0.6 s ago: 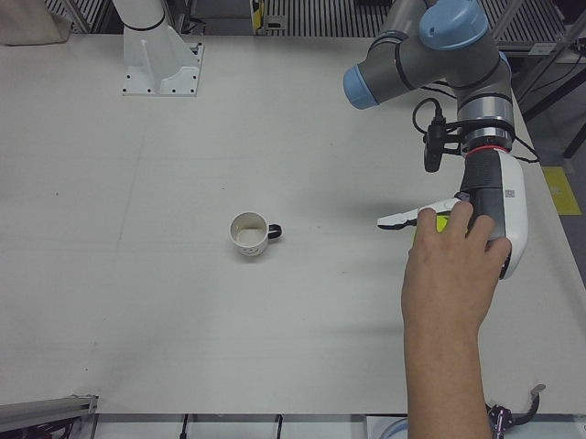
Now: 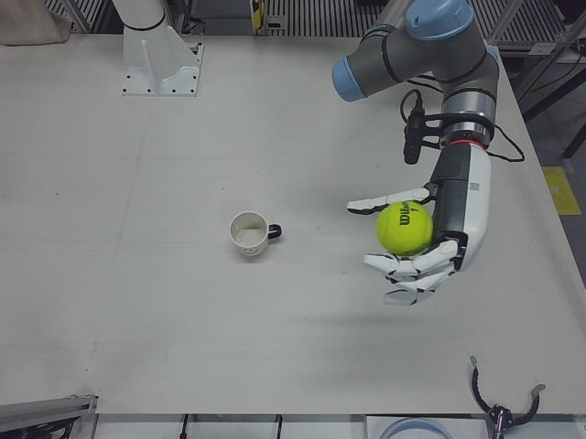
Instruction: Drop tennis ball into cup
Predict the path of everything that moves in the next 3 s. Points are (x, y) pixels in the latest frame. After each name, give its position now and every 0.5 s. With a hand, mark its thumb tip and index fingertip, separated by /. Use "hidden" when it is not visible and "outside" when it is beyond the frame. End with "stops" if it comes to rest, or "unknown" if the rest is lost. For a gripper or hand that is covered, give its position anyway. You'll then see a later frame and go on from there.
yellow tennis ball: (405, 229) (324, 220) (255, 213) (270, 208) (264, 214) (256, 220) (249, 227)
white five-fingered robot hand: (349, 208)/(364, 260) (284, 196)/(285, 248) (229, 187)/(216, 237) (247, 189)/(232, 233) (237, 187)/(226, 243) (226, 185)/(218, 254) (215, 183)/(210, 264)

